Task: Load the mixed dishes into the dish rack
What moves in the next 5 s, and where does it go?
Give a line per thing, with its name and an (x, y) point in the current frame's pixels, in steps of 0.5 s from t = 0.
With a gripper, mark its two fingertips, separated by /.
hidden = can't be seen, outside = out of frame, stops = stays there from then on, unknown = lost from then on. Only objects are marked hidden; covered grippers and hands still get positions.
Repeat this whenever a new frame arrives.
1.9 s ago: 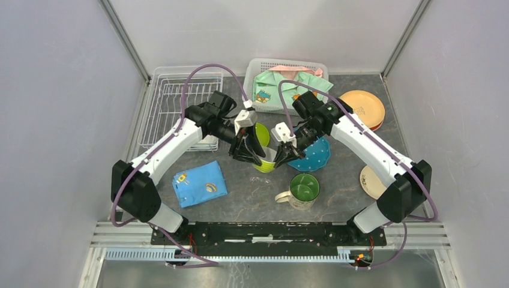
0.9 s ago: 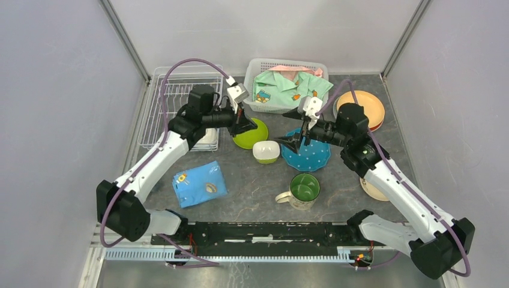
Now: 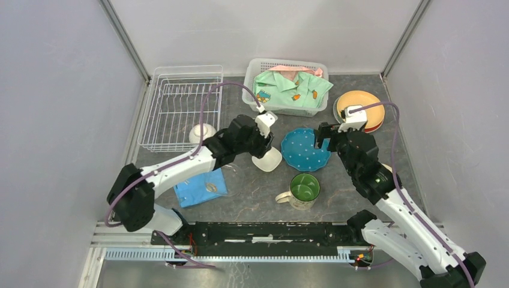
small green bowl with white interior: (267, 158) (268, 159) (268, 159) (268, 160) hidden hidden (262, 152) (249, 127) (222, 113) (192, 103) (180, 104)
left gripper: (262, 157)/(268, 151) (272, 168)/(277, 163) (273, 169)/(279, 165) (275, 169)/(280, 167) (275, 170)/(281, 171) (274, 171)/(279, 174) (268, 161)/(273, 162) (254, 131)/(258, 128) (224, 113)/(228, 110) (190, 100)/(193, 96) (176, 98)/(179, 95)
right gripper: (317, 148)/(317, 130) (322, 153)/(322, 136) (323, 155)/(323, 138) (325, 157)/(324, 140) (326, 159)/(325, 141) (326, 160)/(324, 142) (324, 163)/(323, 144) (322, 166)/(320, 148) stops

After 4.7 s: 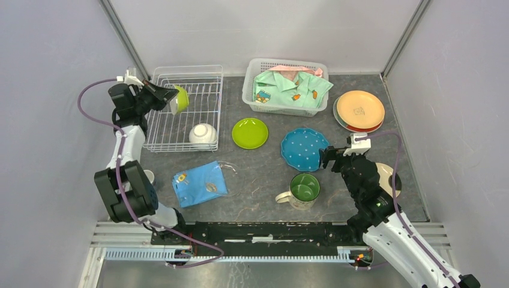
small green bowl with white interior: (179, 99) (180, 107) (181, 114) (183, 121) (181, 123) (179, 125) (176, 127) (178, 129) (180, 131) (178, 132) (175, 133)
left gripper: (176, 94)/(179, 91) (175, 101)/(179, 98) (175, 108)/(178, 104) (177, 114)/(180, 111) (174, 116)/(178, 113) (173, 118)/(176, 115) (173, 119)/(176, 116) (174, 121)/(177, 118) (175, 124)/(178, 121) (173, 125)/(175, 122) (171, 126)/(174, 122)

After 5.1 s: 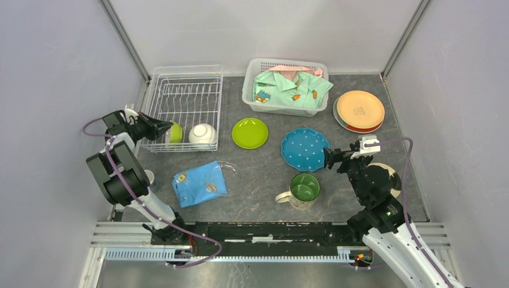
small green bowl with white interior: (174, 133) (177, 130) (181, 127) (179, 129) (176, 130) (174, 131) (178, 120) (179, 112) (178, 117) stops
left gripper: (170, 126)/(173, 123) (171, 122)/(174, 119) (173, 119)/(175, 116) (173, 121)/(176, 118) (171, 123)/(174, 119) (169, 122)/(172, 119) (170, 112)/(173, 109) (170, 105)/(172, 102) (167, 110)/(169, 107) stops

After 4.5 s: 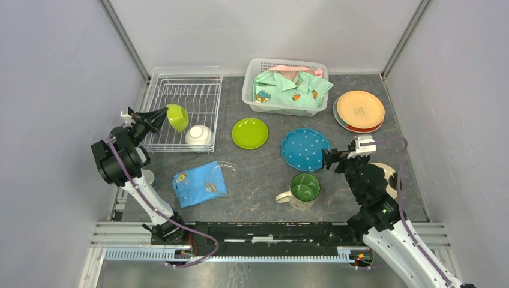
small green bowl with white interior: (177, 118) (176, 118) (175, 119) (177, 128) (174, 131) (173, 132) (173, 131) stops
left gripper: (166, 111)/(168, 107) (167, 110)/(169, 107) (168, 110)/(170, 107) (170, 119)/(173, 115) stops

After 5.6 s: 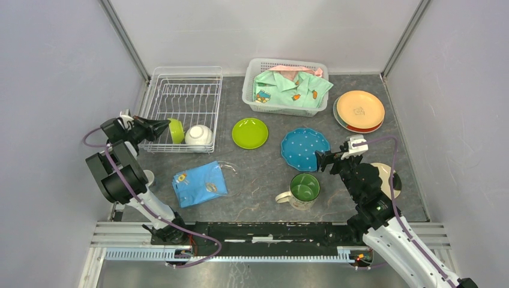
small green bowl with white interior: (177, 131) (176, 133) (174, 134) (169, 136) (166, 135) (173, 117) (183, 106) (206, 109) (235, 127) (259, 154) (259, 160)
left gripper: (168, 123)/(171, 120) (168, 125)/(172, 122) (167, 126)/(170, 123) (165, 128)/(168, 124) (163, 126)/(166, 122) (170, 110)/(174, 106) (182, 100)/(186, 97) (205, 105)/(209, 101) (235, 124)/(240, 122) (263, 152)/(268, 150) (265, 159)/(271, 159)

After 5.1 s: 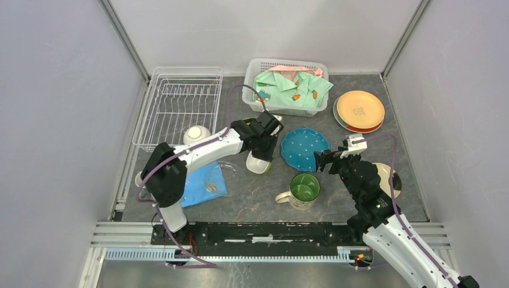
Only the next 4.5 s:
small green bowl with white interior: (259, 162) (261, 163) (263, 164) (264, 160) (244, 134) (207, 106) (186, 103) (169, 102) (173, 110) (174, 114)
left gripper: (266, 161)/(271, 161) (270, 165)/(276, 166) (274, 170)/(280, 171) (273, 165)/(279, 166) (251, 136)/(256, 134) (210, 105)/(214, 103) (186, 103)/(189, 100) (166, 103)/(168, 99) (169, 111)/(171, 107) (170, 114)/(172, 110)

